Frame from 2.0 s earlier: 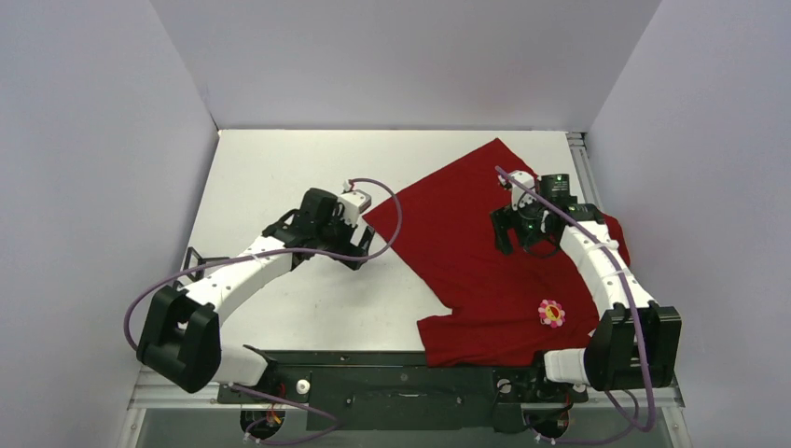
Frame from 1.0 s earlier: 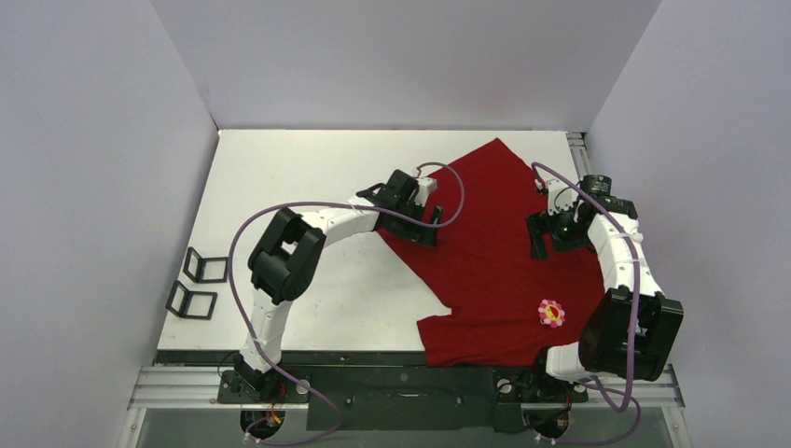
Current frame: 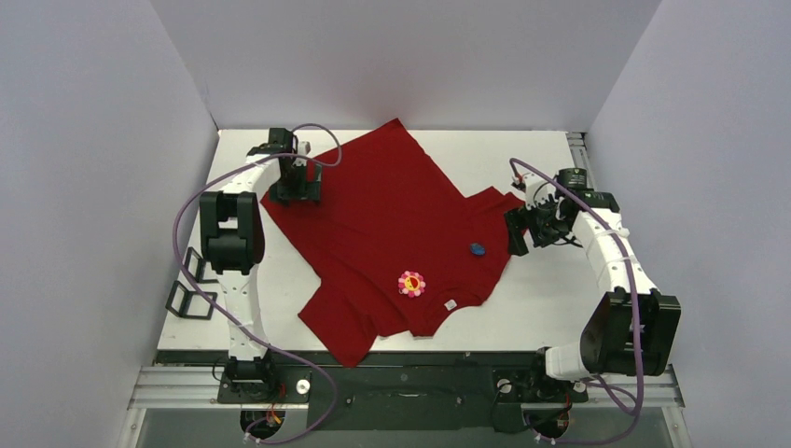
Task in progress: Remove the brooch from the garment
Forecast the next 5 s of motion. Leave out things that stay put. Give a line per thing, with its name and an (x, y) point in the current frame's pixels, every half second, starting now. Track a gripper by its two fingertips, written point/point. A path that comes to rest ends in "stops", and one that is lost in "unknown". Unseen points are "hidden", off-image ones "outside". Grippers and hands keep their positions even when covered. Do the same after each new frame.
robot's left gripper: (291, 206)/(320, 205) (342, 204)/(368, 210) (336, 217)/(361, 216) stops
robot's right gripper: (512, 255)/(538, 248) (484, 249)/(502, 242) (469, 256)/(484, 246) (477, 256)/(486, 249) (486, 252)/(492, 248) (494, 249)/(494, 249) (493, 249)/(503, 243) (486, 250)/(498, 242) (491, 246)/(497, 242) (497, 240)/(497, 240) (496, 230)/(497, 230)

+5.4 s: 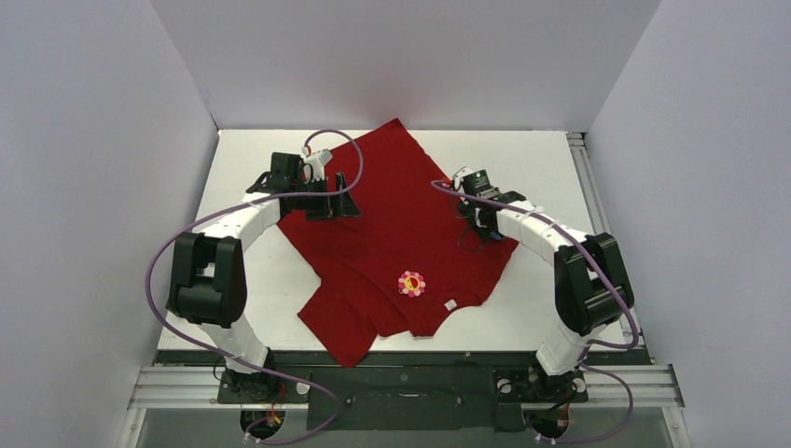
round blue brooch with silver back: (497, 236) hidden hidden hidden hidden hidden (501, 235) (503, 234) (507, 233) hidden (445, 225)
robot's right gripper: (492, 229)/(504, 222) (492, 236)/(500, 230) (493, 238)/(500, 233) (491, 238)/(497, 233) (493, 233)/(498, 228) (492, 239)/(499, 231) (495, 233)/(498, 230) (497, 235)/(506, 229) (505, 231)/(505, 231) (502, 222)/(502, 222) (459, 217)/(459, 217)

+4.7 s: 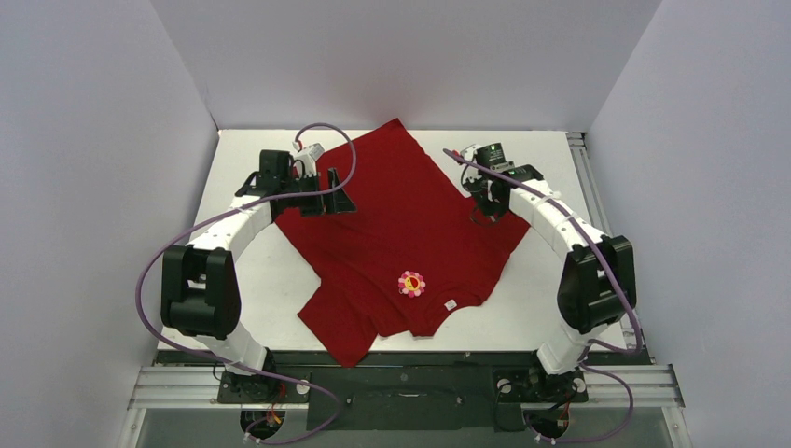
round blue brooch with silver back: hidden (443, 227) (421, 245) (417, 252) (416, 254) (414, 253) (405, 236) (393, 208) (385, 189) stops
robot's left gripper: (333, 212)/(356, 209) (361, 211)/(371, 221) (394, 228)/(394, 239) (404, 236)/(404, 247) (409, 247)/(409, 252) (412, 251)/(412, 253) (401, 233)/(401, 233) (388, 202)/(388, 202) (382, 188)/(382, 188) stops
robot's right gripper: (493, 213)/(493, 213) (444, 222)/(444, 222) (417, 243)/(417, 243) (415, 247)/(415, 247) (414, 248)/(414, 248) (413, 249)/(413, 249) (431, 211)/(442, 206) (428, 172)/(443, 168) (406, 178)/(410, 177) (391, 198)/(397, 196) (387, 193)/(392, 191)

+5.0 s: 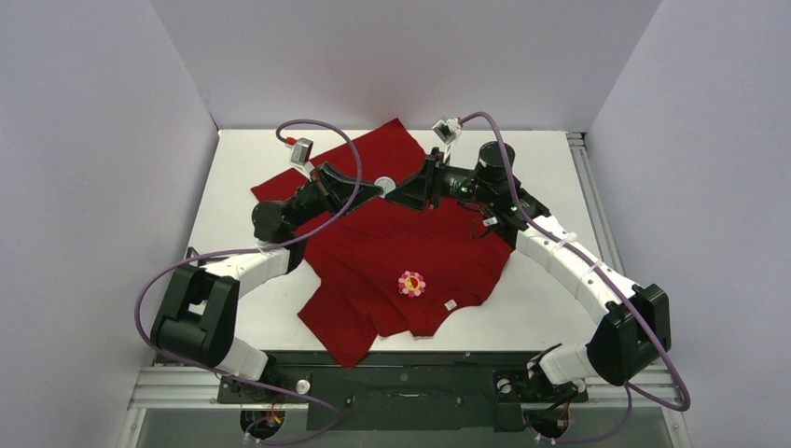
round blue brooch with silver back: (384, 187) (384, 187) (384, 187) (384, 187) (384, 187) (384, 187) (383, 185) (382, 184) (371, 186) (333, 196) (284, 223)
robot's left gripper: (382, 186)/(382, 186) (382, 186)/(382, 186) (382, 187)/(382, 187) (383, 187)/(383, 187) (382, 186)/(382, 186) (382, 187)/(382, 187) (382, 185)/(382, 185) (381, 185)/(381, 185) (371, 187)/(371, 187) (322, 201)/(322, 201) (250, 236)/(250, 236)
robot's right gripper: (387, 193)/(392, 191) (387, 192)/(391, 190) (386, 189)/(390, 188) (386, 185)/(390, 184) (384, 189)/(388, 188) (386, 188)/(387, 188) (387, 185)/(387, 185) (387, 184)/(388, 184) (387, 187)/(397, 187) (417, 196)/(433, 192) (427, 206)/(445, 200)

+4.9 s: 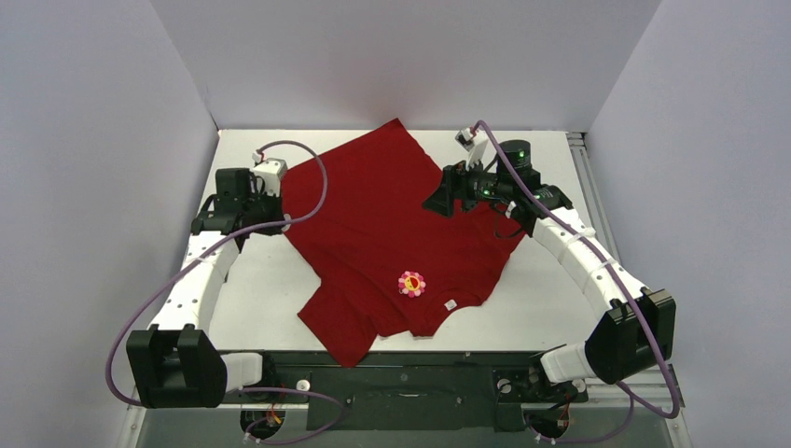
robot's left gripper: (284, 223)/(284, 223) (223, 262)/(223, 262) (202, 292)/(202, 292) (193, 299)/(193, 299) (192, 300)/(196, 301) (192, 299)/(217, 305) (222, 263)/(255, 278) (286, 212)/(313, 223) (288, 200)/(315, 199) (286, 195)/(313, 193) (284, 191)/(312, 192)
robot's right gripper: (425, 204)/(442, 199) (428, 205)/(446, 199) (426, 207)/(444, 201) (426, 207)/(444, 201) (425, 206)/(443, 200) (425, 207)/(443, 201) (429, 217)/(447, 210) (437, 268)/(452, 258) (411, 290)/(421, 271) (416, 295)/(422, 282) (423, 275)/(423, 275)

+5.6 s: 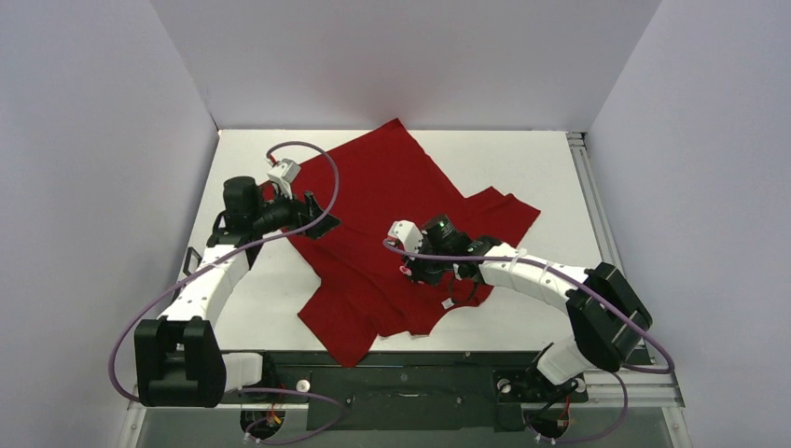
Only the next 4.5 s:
robot's left gripper: (319, 212)/(340, 221) (355, 243)/(367, 258) (381, 246)/(389, 263) (392, 248)/(399, 262) (396, 255)/(402, 265) (402, 254)/(407, 264) (408, 258)/(411, 263) stops
robot's right gripper: (421, 279)/(421, 279) (421, 278)/(421, 278) (426, 273)/(426, 273) (426, 268)/(426, 268) (423, 264)/(423, 264) (421, 265)/(421, 265) (421, 268)/(421, 268) (419, 265)/(425, 261) (416, 268)/(423, 266) (416, 270)/(422, 269)

